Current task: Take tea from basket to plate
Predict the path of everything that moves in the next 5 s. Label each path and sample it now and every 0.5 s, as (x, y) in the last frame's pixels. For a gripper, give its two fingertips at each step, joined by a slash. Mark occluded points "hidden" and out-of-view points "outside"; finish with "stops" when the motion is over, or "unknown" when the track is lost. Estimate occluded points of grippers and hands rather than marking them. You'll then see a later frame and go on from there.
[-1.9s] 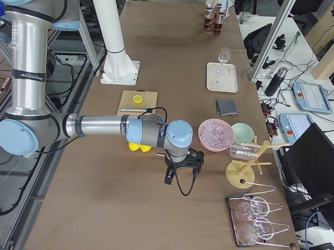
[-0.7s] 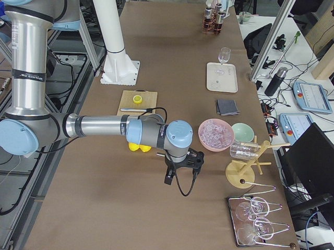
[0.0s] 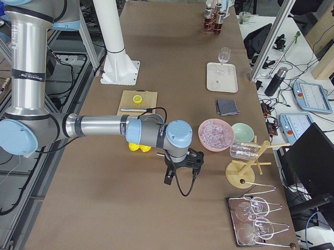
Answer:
robot's left gripper: outside outside outside outside/(180, 0) outside/(180, 0) outside outside outside outside outside outside

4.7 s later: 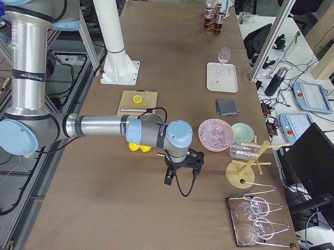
tea bottle with white cap: (219, 22) (219, 22) (219, 22) (219, 22) (218, 21) (216, 21) (210, 23) (205, 27) (197, 42) (191, 53) (190, 59)
copper wire bottle basket: (213, 20) (213, 20) (213, 20) (213, 20) (212, 19) (209, 19) (204, 20) (198, 25) (189, 40) (184, 51) (184, 57)
robot's left gripper: outside outside outside outside outside outside outside outside (199, 10)/(196, 10) (190, 24)/(187, 24) (186, 31)/(183, 31)
robot's right gripper: (175, 162)/(169, 180) (175, 162)/(169, 180) (175, 162)/(169, 180) (175, 162)/(169, 180) (175, 162)/(169, 180) (175, 162)/(169, 180) (175, 162)/(169, 180) (175, 162)/(170, 180) (176, 160)/(170, 179) (181, 151)/(179, 168) (196, 125)/(201, 139)

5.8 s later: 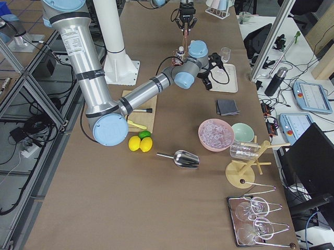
tea bottle with white cap: (189, 69) (189, 69) (188, 69) (188, 69) (188, 68) (188, 68) (189, 68) (190, 68) (192, 65) (196, 61) (201, 55)
robot's right gripper: (201, 76)/(208, 88) (194, 63)/(201, 74) (189, 56)/(197, 66) (188, 53)/(195, 62) (185, 54)/(193, 62) (187, 53)/(193, 60) (188, 55)/(193, 59) (190, 56)/(192, 59) (194, 53)/(197, 56) (196, 46)/(198, 49) (203, 36)/(206, 40)

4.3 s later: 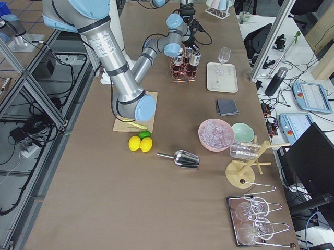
tea bottle with white cap: (194, 63) (199, 57) (205, 52) (216, 58) (227, 64) (232, 69) (228, 72) (224, 74) stops
copper wire bottle basket: (183, 67) (182, 66) (182, 65) (186, 63) (190, 60) (195, 53) (200, 39) (205, 26) (207, 19) stops
robot's left gripper: (187, 39)/(184, 39) (187, 39)/(184, 39) (187, 39)/(184, 39) (188, 38)/(184, 38) (193, 33)/(189, 33) (199, 26)/(196, 26) (206, 14)/(203, 14) (212, 0)/(209, 0) outside stops
robot's right gripper: (195, 50)/(198, 52) (200, 40)/(203, 43) (208, 36)/(211, 39) (225, 45)/(228, 49) (238, 52)/(241, 55) (232, 55)/(235, 58) (228, 58)/(231, 61) (225, 61)/(228, 64) (223, 59)/(229, 65) (224, 56)/(232, 63) (223, 48)/(230, 57)

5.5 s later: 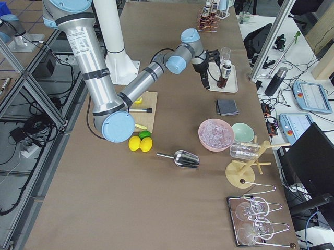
robot's right gripper: (207, 78)/(208, 89) (193, 116)/(194, 128) (193, 146)/(194, 163) (187, 157)/(186, 175) (186, 156)/(185, 174) stops

